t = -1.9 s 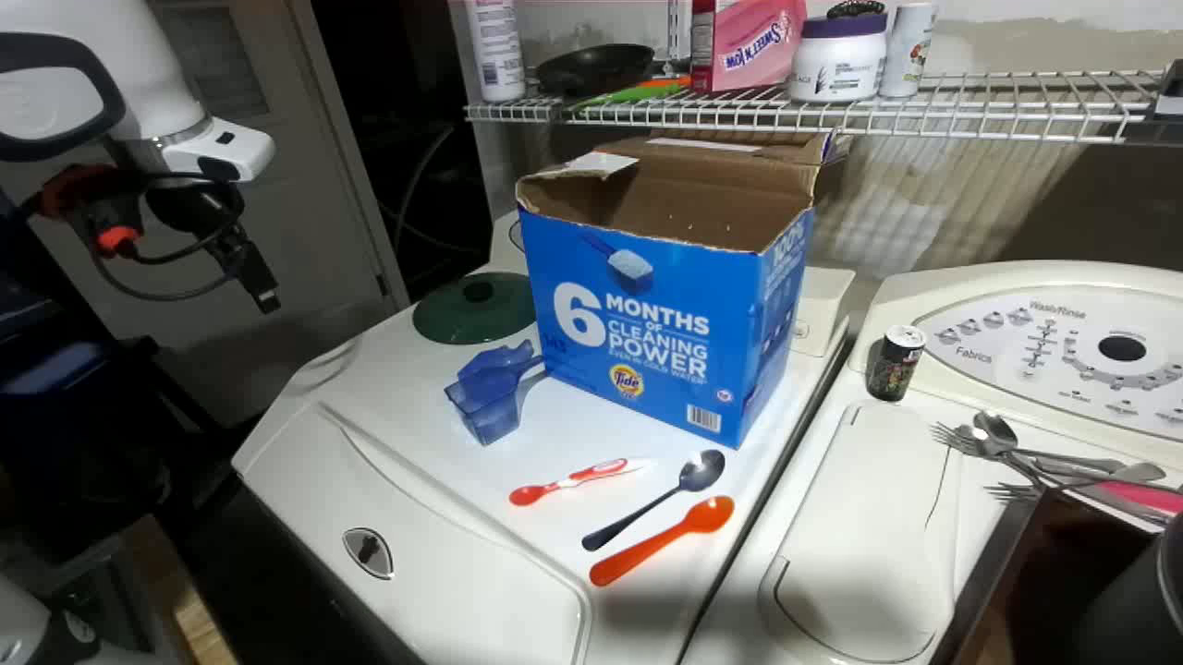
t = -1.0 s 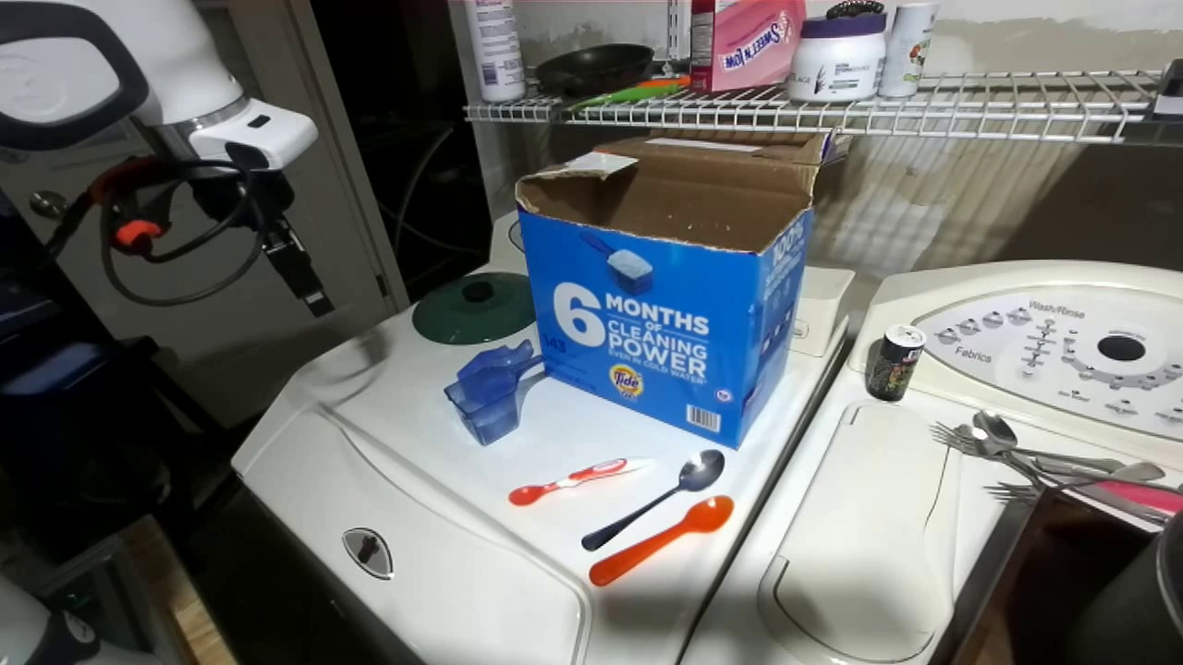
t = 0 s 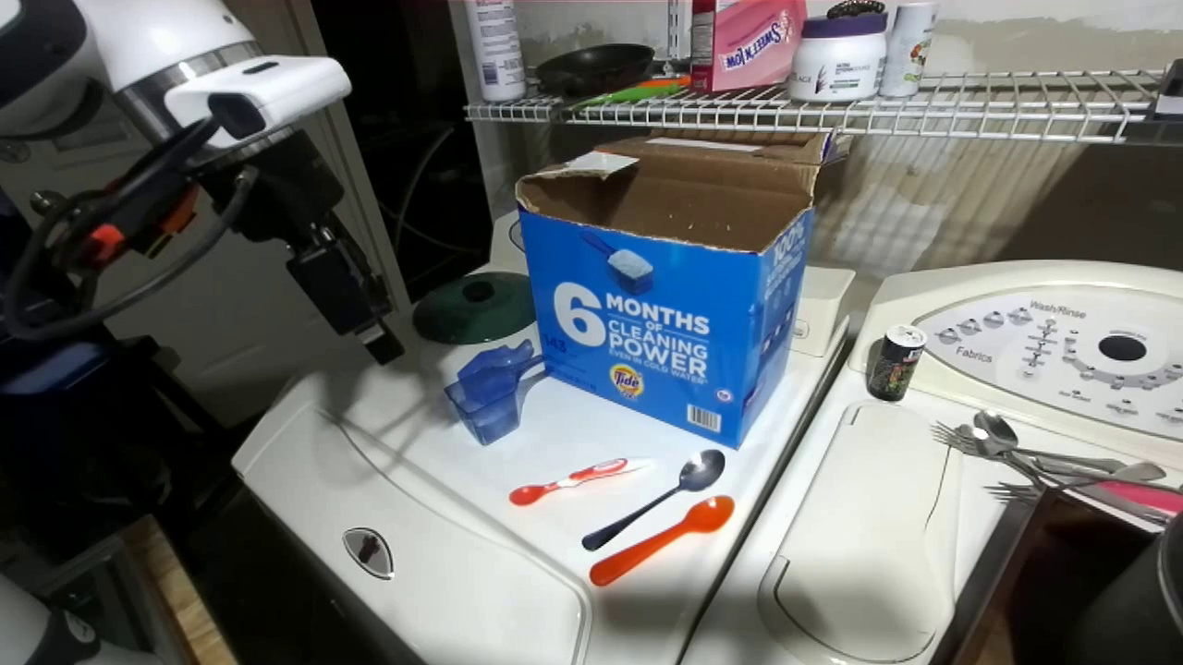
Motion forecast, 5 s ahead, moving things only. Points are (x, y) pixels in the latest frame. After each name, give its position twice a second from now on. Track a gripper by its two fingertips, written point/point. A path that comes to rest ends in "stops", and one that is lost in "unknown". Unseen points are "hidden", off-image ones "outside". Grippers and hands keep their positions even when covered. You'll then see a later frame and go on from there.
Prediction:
gripper: (393, 356)/(386, 316) (395, 357)/(387, 316) (439, 398)/(420, 340) (474, 437)/(446, 375) (503, 428)/(468, 366) (503, 427)/(468, 366) (504, 435)/(470, 377) (519, 466)/(496, 419) (542, 512)/(528, 451) (586, 508)/(569, 445) (615, 497)/(593, 439)

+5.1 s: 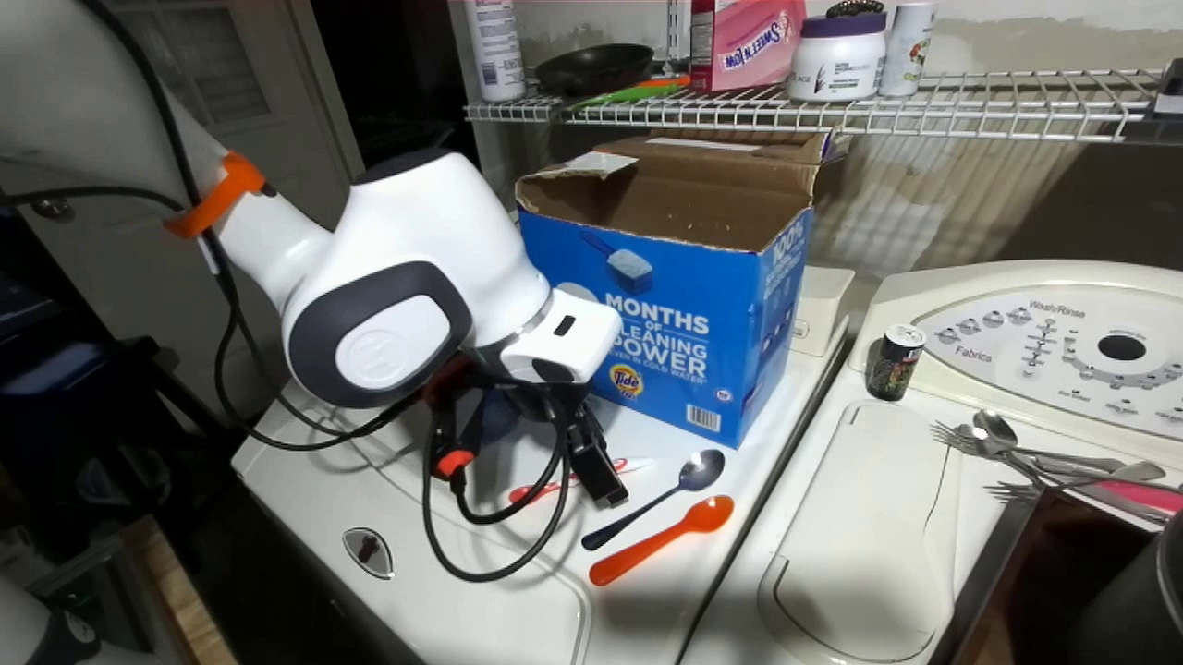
red and white plastic spoon: (579, 478) (579, 479) (581, 480) (587, 483) (616, 443) (619, 340) (639, 225) (675, 157) (685, 158) (707, 167) (729, 176)
gripper: (617, 496)/(595, 438) (627, 491)/(605, 437) (629, 481)/(618, 455) (640, 480)/(635, 468) (671, 440)/(665, 429) (681, 333)/(677, 324) (695, 202)/(694, 197) (735, 127)/(734, 123) (745, 127)/(745, 123) (778, 130)/(778, 124) (779, 151)/(780, 143)

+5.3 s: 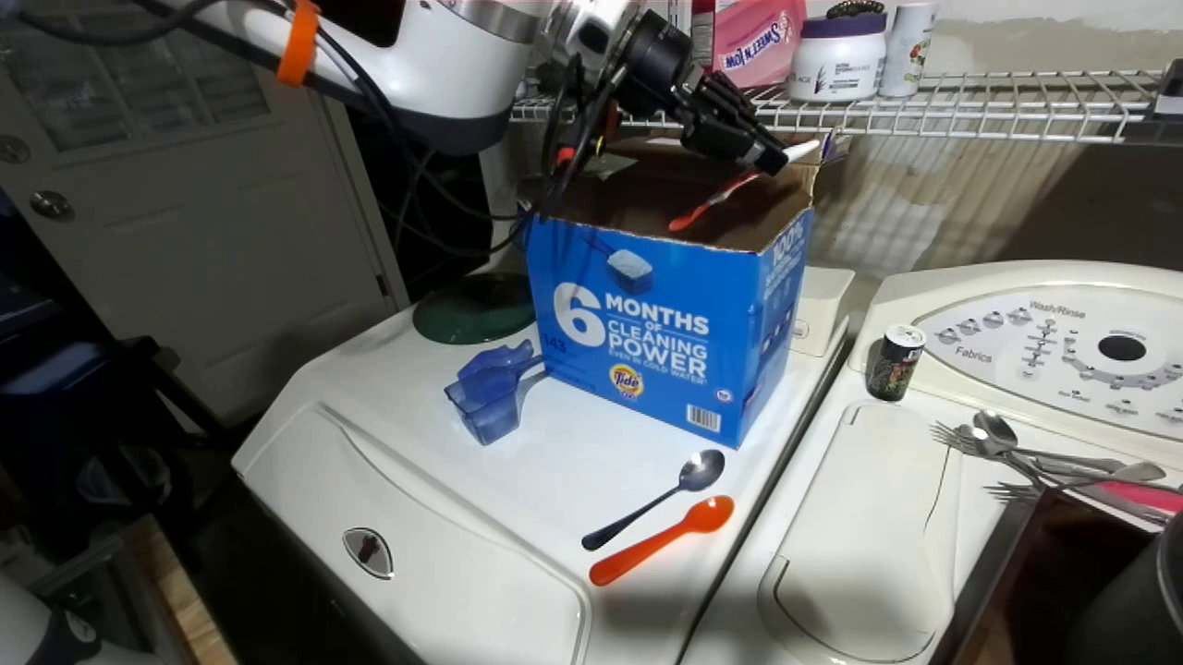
red and white plastic spoon: (741, 181) (737, 192) (726, 202) (714, 224) (702, 255) (697, 270) (697, 272) (697, 272) hidden hidden hidden
blue Tide detergent box: (667, 288) (667, 288) (667, 288) (666, 289) (664, 290) (658, 290) (658, 290) (656, 290) (652, 290) (647, 290) (641, 290)
gripper: (781, 164)/(781, 155) (776, 173)/(776, 165) (760, 186)/(761, 179) (747, 208)/(748, 202) (739, 240)/(740, 235) (729, 256)/(731, 251) (729, 256)/(730, 252) (725, 259)/(726, 255) (716, 270)/(716, 266) (703, 289)/(703, 286) (687, 307)/(687, 303)

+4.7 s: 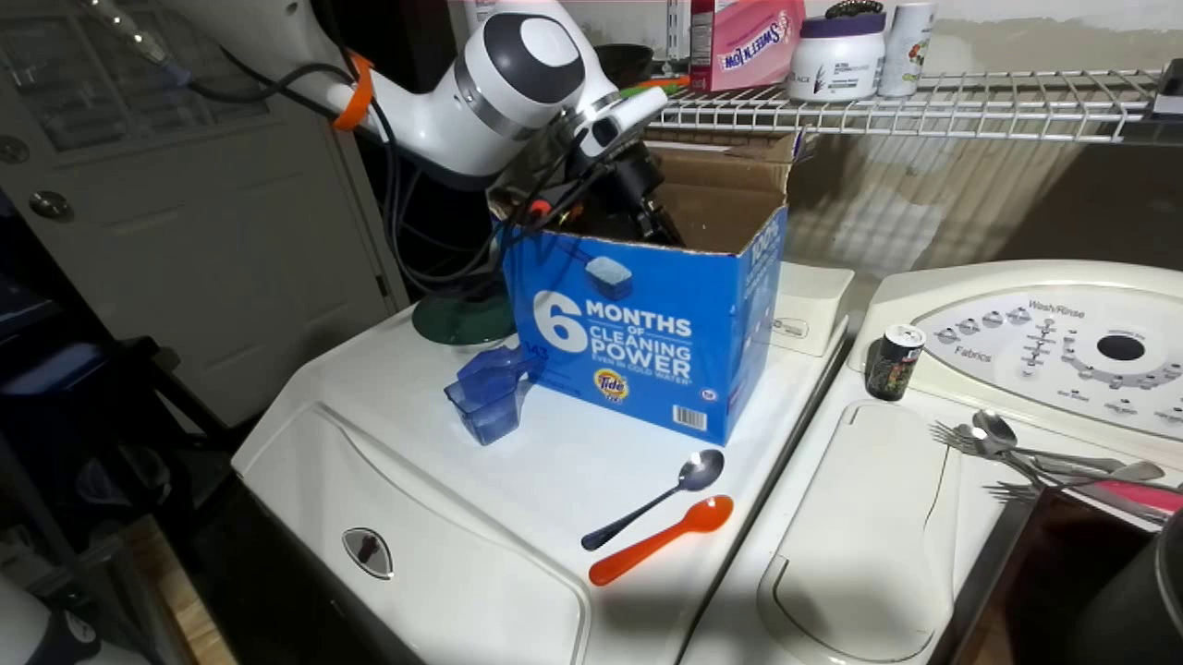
gripper: (697, 296)/(698, 292) (681, 313)/(682, 309) (664, 329)/(664, 324) (651, 343)/(651, 338) (641, 350)/(642, 345) (633, 353)/(635, 348) (629, 354)/(631, 348) (629, 354)/(632, 348) (629, 354)/(632, 348) (640, 353)/(644, 347) (666, 338)/(669, 331)

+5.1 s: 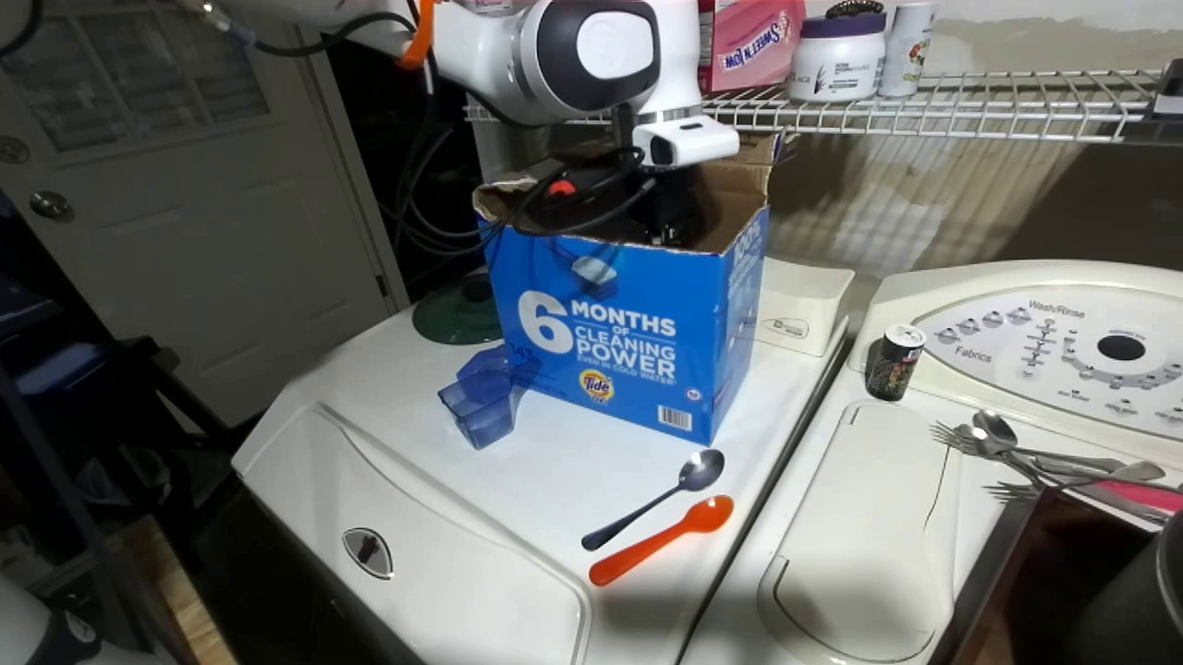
red and white plastic spoon: hidden hidden hidden (682, 199) (682, 170) (651, 157) (619, 144) (546, 186) (495, 238) (490, 273) (485, 308)
gripper: (672, 331)/(675, 325) (697, 298)/(700, 292) (718, 258)/(721, 252) (725, 216)/(728, 210) (751, 158)/(753, 153) (718, 125)/(722, 122) (664, 144)/(671, 141) (585, 186)/(595, 183) (530, 243)/(543, 237) (517, 290)/(530, 283) (514, 320)/(525, 312)

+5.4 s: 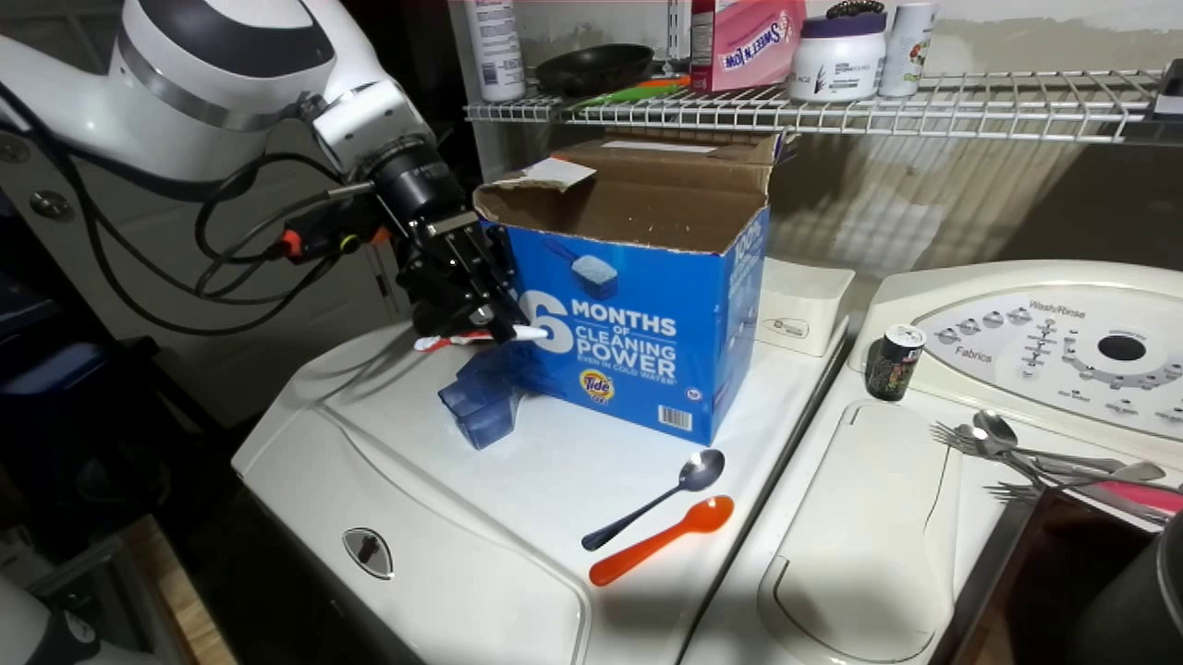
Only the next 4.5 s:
red and white plastic spoon: (481, 336) (489, 357) (499, 366) (509, 360) (511, 346) (512, 333) (514, 321) (515, 312) (511, 309) (508, 301)
gripper: (512, 336)/(523, 328) (516, 357)/(527, 349) (527, 362)/(537, 354) (535, 354)/(545, 346) (535, 330)/(544, 322) (530, 314)/(538, 307) (529, 295)/(537, 289) (529, 283)/(537, 277) (524, 277)/(532, 271) (518, 268)/(526, 263)

